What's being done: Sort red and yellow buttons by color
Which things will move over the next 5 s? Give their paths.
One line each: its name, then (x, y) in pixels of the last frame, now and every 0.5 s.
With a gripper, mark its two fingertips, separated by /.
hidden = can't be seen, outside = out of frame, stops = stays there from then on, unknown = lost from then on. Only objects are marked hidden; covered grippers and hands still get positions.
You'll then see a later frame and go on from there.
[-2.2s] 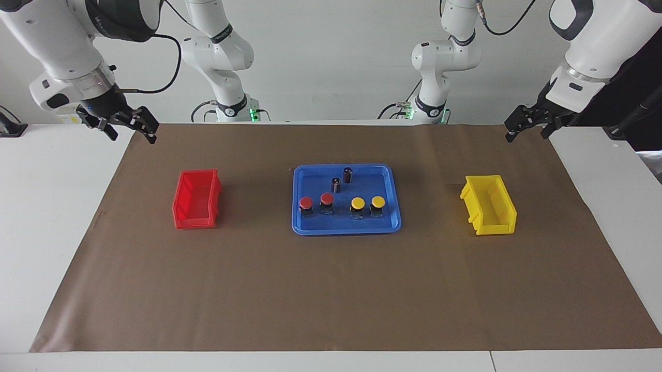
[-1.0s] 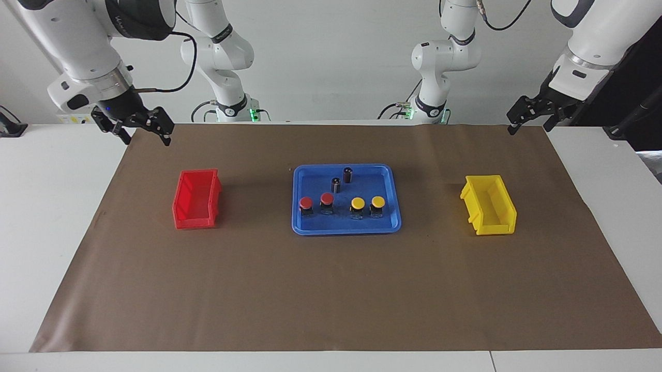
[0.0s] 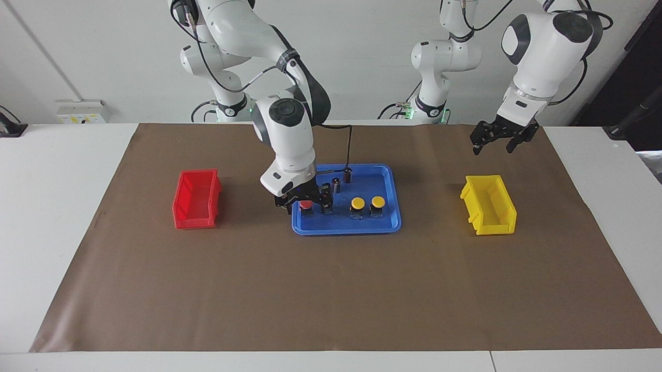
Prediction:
red push button: (306, 207) (306, 207) (306, 207) (306, 207) (305, 206) (289, 200) (222, 187) (193, 183) (192, 184) (196, 184) (200, 183)
yellow push button: (378, 207) (378, 207) (378, 207) (378, 207) (378, 207) (378, 207) (378, 207) (378, 207) (379, 200) (413, 182) (497, 170)
robot's left gripper: (477, 154)/(508, 151) (442, 157)/(473, 156) (407, 170)/(436, 170) (388, 180)/(415, 177) (375, 201)/(401, 198) (371, 208)/(396, 204) (366, 206)/(387, 203) (370, 206)/(382, 204) (370, 205)/(381, 203) (400, 174)/(412, 173) (490, 166)/(503, 167)
robot's right gripper: (291, 213)/(321, 212) (292, 213)/(317, 212) (293, 211)/(314, 210) (297, 209)/(317, 208) (300, 209)/(314, 208) (288, 203)/(301, 202) (209, 185)/(223, 183) (182, 185)/(195, 183) (185, 185)/(197, 183) (191, 187)/(203, 185) (189, 186)/(206, 183)

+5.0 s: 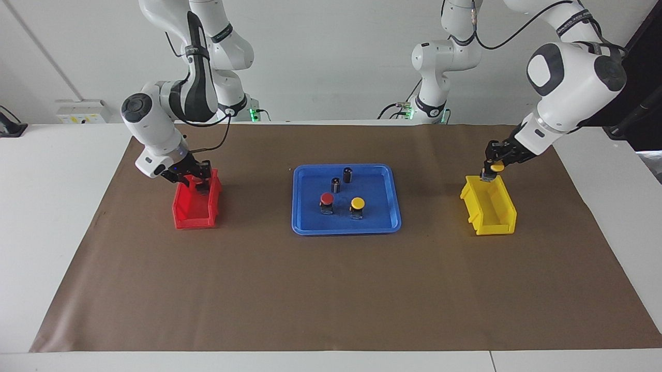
red push button: (327, 204) (327, 204) (327, 204) (327, 204) (327, 204) (327, 204) (327, 204) (327, 204) (326, 204) (299, 200) (242, 193)
yellow push button: (493, 170) (494, 179) (487, 189) stops
robot's left gripper: (486, 167)/(499, 168) (485, 176)/(497, 177) (481, 186)/(493, 187) (480, 189)/(492, 189) (479, 189)/(491, 189) (479, 189)/(491, 189) (478, 189)/(490, 189) (476, 188)/(492, 188) (476, 185)/(492, 185) (482, 172)/(504, 173) (394, 177)/(417, 174)
robot's right gripper: (189, 186)/(206, 183) (183, 181)/(200, 178) (205, 178)/(225, 175) (305, 184)/(325, 182) (316, 201)/(339, 199) (315, 204)/(335, 202) (318, 206)/(337, 204) (319, 206)/(336, 204) (320, 205)/(333, 204) (312, 205)/(324, 205) (242, 192)/(257, 191)

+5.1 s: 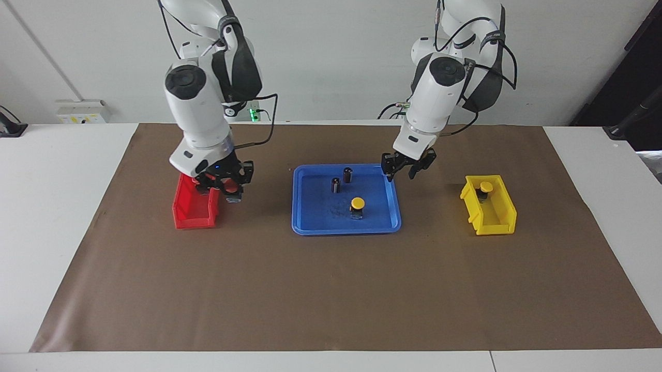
red push button: (232, 191) (208, 197) (194, 202) (197, 204) stops
yellow push button: (357, 208) (357, 208) (357, 208) (357, 208) (357, 208) (359, 207) (421, 184) (493, 179) (502, 199) (495, 206) (493, 208)
robot's left gripper: (389, 181)/(409, 178) (347, 205)/(368, 202) (344, 213)/(366, 210) (345, 212)/(366, 209) (346, 212)/(366, 209) (351, 210)/(363, 208) (412, 181)/(425, 179) (502, 175)/(516, 174) (501, 203)/(513, 202) (493, 211)/(504, 209) (490, 213)/(502, 211)
robot's right gripper: (224, 193)/(239, 191) (182, 202)/(196, 200) (188, 203)/(201, 201) (190, 204)/(203, 202) (186, 205)/(206, 201) (184, 202)/(206, 198) (167, 185)/(199, 177) (140, 145)/(177, 141) (126, 148)/(162, 147) (122, 149)/(158, 148) (120, 148)/(157, 148)

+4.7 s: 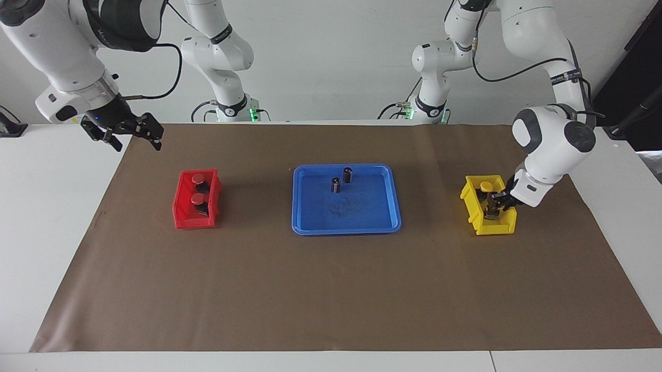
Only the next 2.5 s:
robot's left gripper: (492, 212)/(504, 210) (490, 213)/(501, 211) (489, 212)/(502, 210) (494, 203)/(509, 201) (496, 179)/(526, 175) (484, 163)/(516, 160)

